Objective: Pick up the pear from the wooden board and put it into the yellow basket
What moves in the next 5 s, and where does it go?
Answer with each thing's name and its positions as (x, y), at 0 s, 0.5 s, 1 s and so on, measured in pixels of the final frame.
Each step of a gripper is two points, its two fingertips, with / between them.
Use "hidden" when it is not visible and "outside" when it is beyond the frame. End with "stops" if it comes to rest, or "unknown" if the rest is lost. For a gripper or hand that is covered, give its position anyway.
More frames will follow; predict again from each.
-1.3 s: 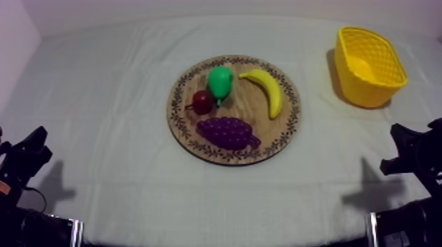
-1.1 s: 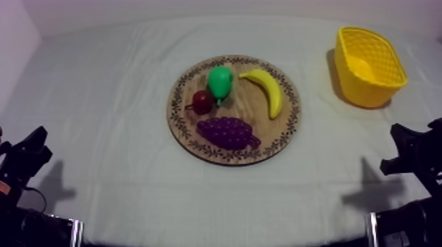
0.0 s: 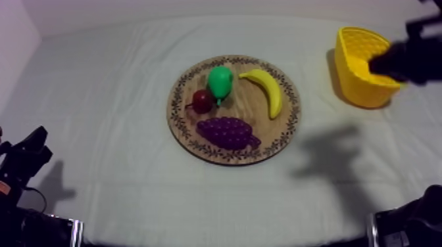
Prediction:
green pear: (220, 83) (220, 83) (220, 83) (220, 83) (220, 83) (220, 82) (221, 76) (244, 51) (317, 33) (389, 15) (373, 43)
robot's right gripper: (369, 67)/(369, 67) outside outside (203, 13)/(245, 8) (205, 64)/(244, 56) (204, 86)/(238, 77) (209, 81)/(233, 75) (225, 39)/(253, 34) outside (374, 14)/(397, 20) (353, 52)/(385, 55)

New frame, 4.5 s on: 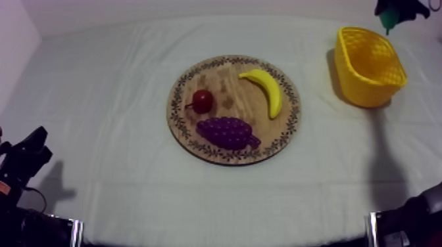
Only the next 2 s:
green pear: (389, 15) (373, 43) (364, 68) (376, 81) (376, 83)
robot's right gripper: (374, 14)/(397, 20) (353, 52)/(385, 55) (382, 15)/(402, 20) (419, 29)/(420, 29) (410, 114)/(410, 114)

